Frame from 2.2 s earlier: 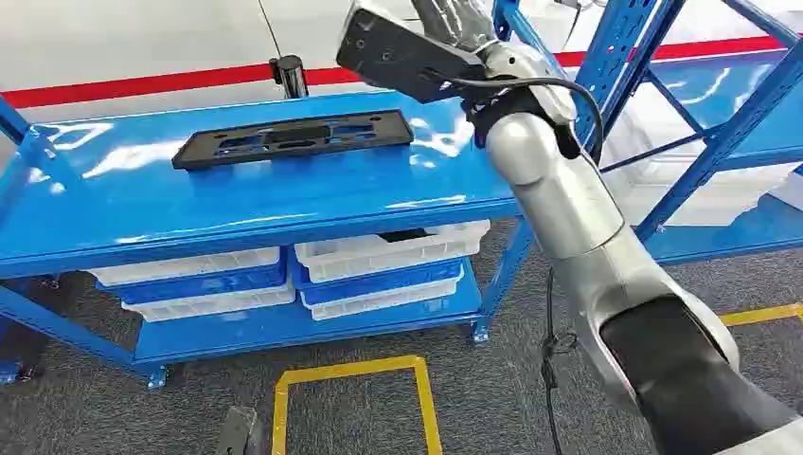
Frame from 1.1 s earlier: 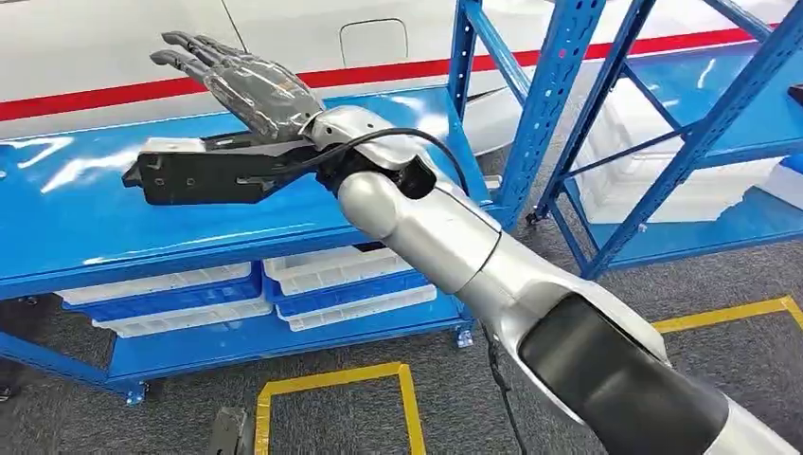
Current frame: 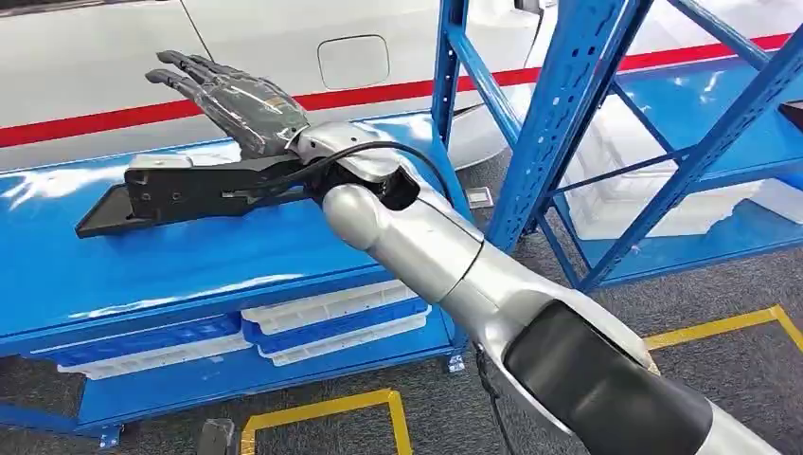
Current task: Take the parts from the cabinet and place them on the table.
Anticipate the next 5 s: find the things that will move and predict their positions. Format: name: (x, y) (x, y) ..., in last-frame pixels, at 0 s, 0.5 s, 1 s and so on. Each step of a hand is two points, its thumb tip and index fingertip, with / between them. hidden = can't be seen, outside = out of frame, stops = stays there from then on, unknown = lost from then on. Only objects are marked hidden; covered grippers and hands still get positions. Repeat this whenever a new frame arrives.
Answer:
black license plate holder: (211, 194) (211, 201) (211, 208) stops
right robot hand: (233, 158)/(147, 75) (243, 184)/(169, 105) (252, 211)/(191, 135) (248, 286)/(194, 215) (245, 327)/(196, 264) (260, 298)/(222, 232) (295, 265)/(269, 208) (332, 236)/(318, 191) (324, 246)/(307, 199) (291, 275)/(266, 218) (254, 308)/(216, 240)

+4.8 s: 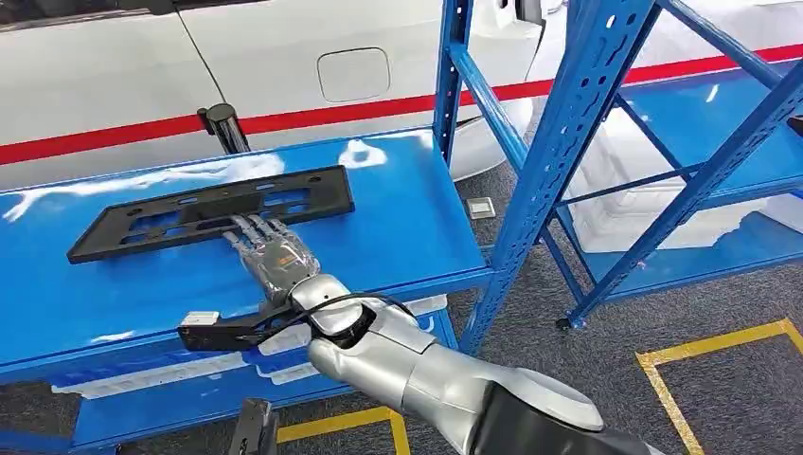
black license plate holder: (211, 212) (211, 212) (221, 217) (186, 249) (197, 273) (187, 278) (190, 278) (191, 278) (193, 280) (190, 279) (179, 272)
right robot hand: (260, 303)/(225, 234) (245, 317)/(202, 249) (239, 323)/(193, 258) (237, 322)/(187, 258) (238, 322)/(191, 256) (241, 322)/(194, 258) (242, 322)/(197, 258) (255, 306)/(222, 256) (261, 294)/(238, 256) (260, 283)/(242, 253) (257, 272)/(238, 245)

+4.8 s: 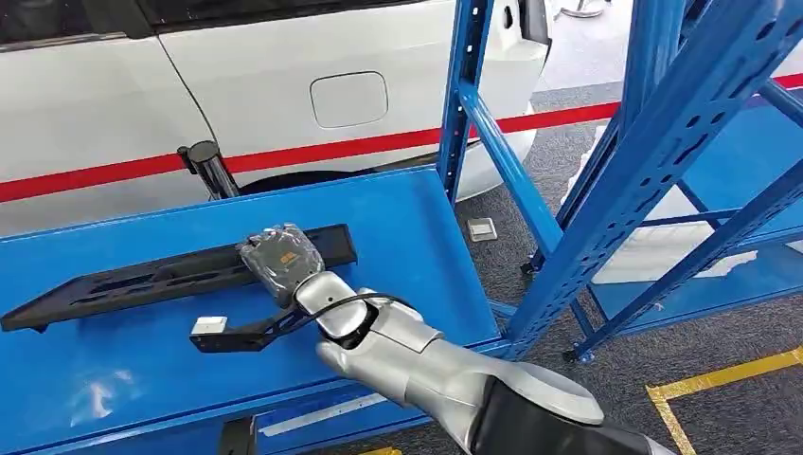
black license plate holder: (184, 275) (172, 266) (150, 239) (127, 211) (107, 186) (108, 189) (110, 191) (112, 191) (135, 161) (159, 99) (201, 77)
right robot hand: (257, 275)/(238, 249) (256, 266)/(238, 240) (218, 232)/(192, 204) (183, 195)/(151, 165) (168, 159)/(132, 125) (172, 160)/(137, 127) (177, 161)/(143, 128) (183, 160)/(150, 129) (215, 132)/(190, 106) (256, 73)/(239, 43) (306, 50)/(292, 20)

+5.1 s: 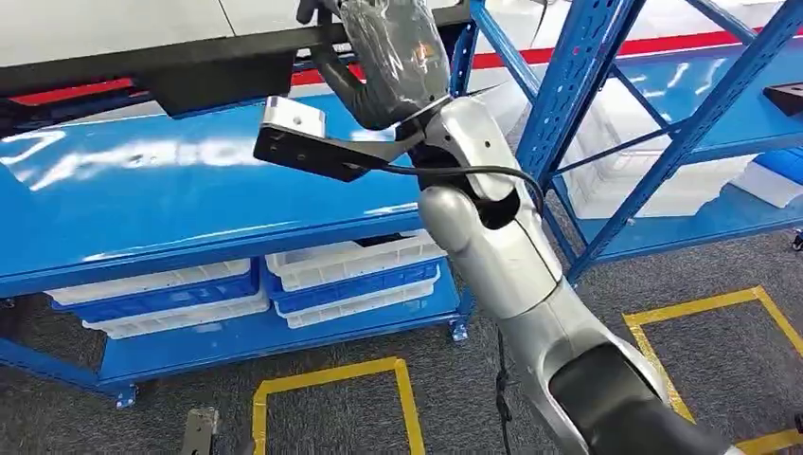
black license plate holder: (211, 75) (232, 123) (257, 170) (268, 186) (305, 185) (349, 178) (360, 161) (352, 154) (346, 141) stops
right robot hand: (316, 48)/(302, 18) (346, 98)/(334, 69) (384, 147)/(374, 123) (400, 170)/(389, 149) (430, 191)/(421, 170) (463, 211)/(458, 190) (471, 205)/(468, 183) (461, 197)/(458, 176) (458, 190)/(454, 167) stops

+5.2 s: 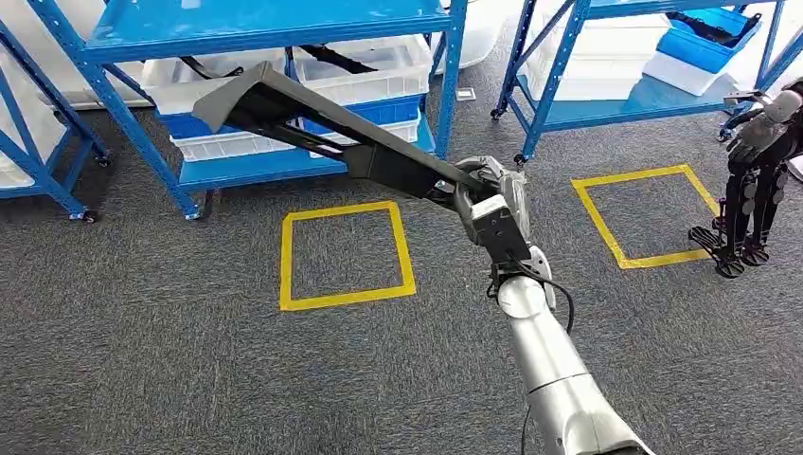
black license plate holder: (351, 138) (351, 140) (358, 147) (369, 156) (378, 160) (384, 164) (385, 174) (370, 197) (342, 200) (343, 196) (350, 195)
right robot hand: (462, 190)/(458, 167) (461, 188)/(457, 164) (465, 192)/(461, 170) (475, 201)/(472, 179) (483, 209)/(482, 187) (489, 217)/(489, 194) (486, 227)/(484, 204) (472, 243)/(470, 219) (449, 239)/(447, 215) (449, 236)/(447, 211) (455, 236)/(452, 211)
human hand on the right: outside outside outside outside outside (79, 209)/(93, 222) (129, 193)/(139, 207) (184, 166)/(192, 180) (220, 149)/(226, 164) (271, 138)/(275, 151) (320, 129)/(323, 141)

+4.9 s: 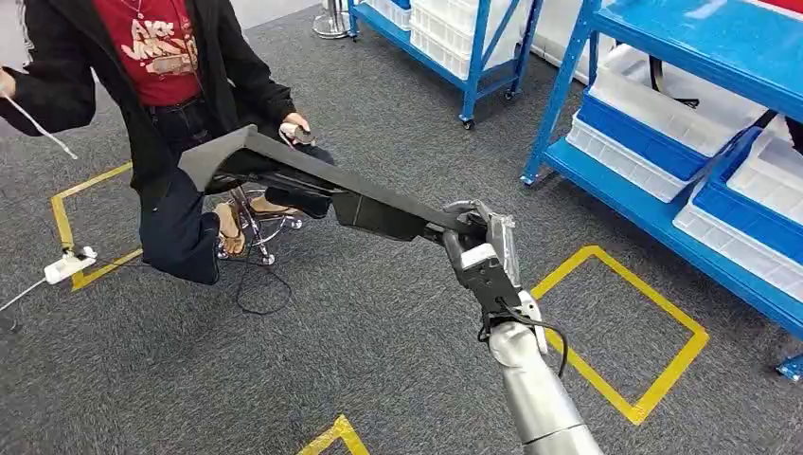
black license plate holder: (344, 194) (368, 198) (387, 201) (391, 201) (394, 199) (400, 193) (413, 189) (408, 187) (412, 187) (405, 189) (408, 195)
right robot hand: (449, 234)/(447, 209) (469, 241)/(468, 216) (486, 248)/(486, 223) (488, 249)/(488, 224) (491, 248)/(491, 225) (493, 240)/(493, 219) (502, 239)/(502, 216) (497, 236)/(498, 215) (501, 235)/(502, 214) (494, 238)/(496, 216) (498, 244)/(499, 221)
human hand on the right: (307, 129)/(311, 142) (353, 126)/(356, 139) (398, 123)/(399, 137) (438, 124)/(437, 137) (489, 135)/(487, 149) (531, 146)/(528, 159) (565, 152)/(561, 167) (611, 171)/(605, 186) (670, 202)/(662, 219) (719, 231)/(706, 245) (792, 284)/(774, 298)
human hand on the left: outside outside (115, 3)/(98, 11) (179, 1)/(165, 4) (233, 1)/(222, 3) outside outside outside outside (542, 1)/(540, 6) (621, 3)/(624, 14)

